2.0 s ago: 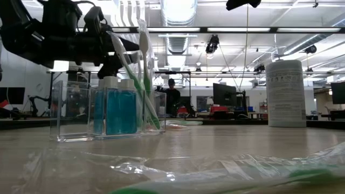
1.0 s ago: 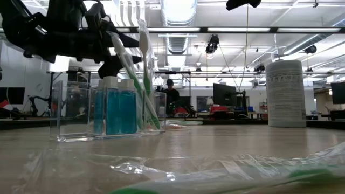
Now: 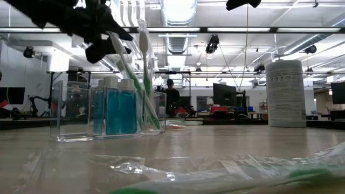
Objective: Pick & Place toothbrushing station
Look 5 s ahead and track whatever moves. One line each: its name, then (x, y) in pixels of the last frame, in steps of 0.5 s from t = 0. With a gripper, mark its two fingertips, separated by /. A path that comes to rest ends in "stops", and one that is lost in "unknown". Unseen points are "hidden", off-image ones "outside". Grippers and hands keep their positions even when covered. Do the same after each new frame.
robot's left gripper: (130, 51)/(132, 39) (122, 48)/(126, 40) (120, 45)/(124, 36) (121, 51)/(125, 42) (138, 59)/(141, 50) (150, 77)/(155, 71) (156, 96)/(162, 92) (154, 106)/(160, 102) (159, 111)/(164, 107) (159, 115)/(165, 111) (157, 117)/(163, 112)

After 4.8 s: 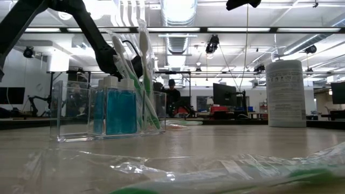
robot's left gripper: (157, 118)/(163, 113) (160, 105)/(164, 100) (155, 103)/(158, 99) (148, 91)/(150, 87) (148, 87)/(151, 83) stops
robot's right gripper: (226, 7)/(227, 10) (226, 7)/(227, 10) (227, 7)/(226, 9) (211, 36)/(214, 39) (195, 70)/(197, 73) (187, 97)/(190, 99) (190, 104)/(193, 106) (192, 110)/(194, 112) (180, 95)/(183, 97) (177, 91)/(179, 93) (172, 80)/(175, 86)

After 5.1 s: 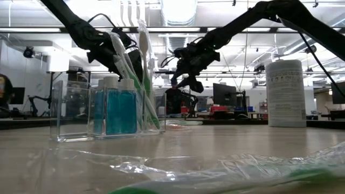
robot's right gripper: (171, 80)/(174, 86) (170, 80)/(172, 88) (173, 86)/(171, 92) (176, 100)/(175, 103) (188, 110)/(189, 110) (198, 111)/(201, 113) (198, 108)/(201, 112) (199, 115)/(202, 119) (191, 114)/(198, 119) (191, 115)/(201, 120) (192, 117)/(202, 121)

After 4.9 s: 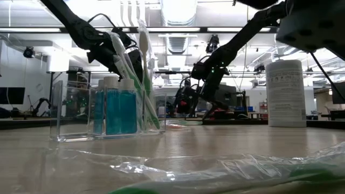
plastic-wrapped green toothbrush: (179, 123) (180, 123) (180, 123) (181, 123) (182, 123) (182, 123) (182, 123) (181, 123) (177, 124) (171, 124) (170, 124)
robot's right gripper: (191, 116)/(201, 120) (197, 123)/(207, 126) (194, 123)/(204, 126) (196, 124)/(206, 127) (194, 121)/(204, 125) (198, 118)/(208, 122) (196, 118)/(206, 120) (195, 123)/(205, 126) (191, 124)/(202, 127) (183, 120)/(194, 126) (189, 108)/(199, 112)

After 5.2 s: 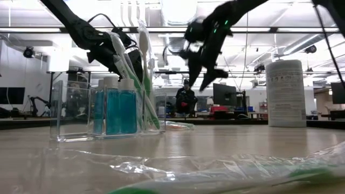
robot's left gripper: (148, 87)/(151, 82) (148, 87)/(151, 82) (148, 87)/(151, 82) (148, 87)/(151, 82) (148, 87)/(151, 82) (152, 77)/(151, 72) (161, 56)/(160, 52) (160, 58)/(159, 54) (160, 59)/(159, 55) (158, 63)/(155, 62) (149, 79)/(147, 78)
robot's right gripper: (189, 89)/(199, 93) (194, 51)/(201, 57) (221, 31)/(227, 38) (240, 23)/(243, 31) (239, 24)/(242, 32) (235, 33)/(238, 40) (234, 48)/(237, 51) (234, 42)/(237, 47) stops

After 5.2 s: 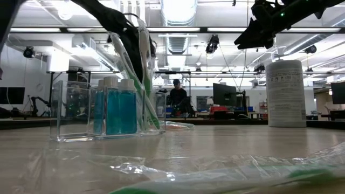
plastic-wrapped green toothbrush: (170, 124) (170, 124) (170, 124) (170, 124) (171, 124) (171, 124) (173, 124) (175, 123) (166, 107) (157, 91) (156, 70)
robot's left gripper: (147, 86)/(145, 84) (154, 98)/(152, 95) (154, 107)/(152, 105) (147, 118)/(143, 117) (153, 117)/(150, 117) (153, 119)/(149, 119) (152, 121)/(149, 121) (149, 121)/(149, 121) (145, 114)/(145, 114) (137, 84)/(137, 84) (136, 53)/(136, 53)

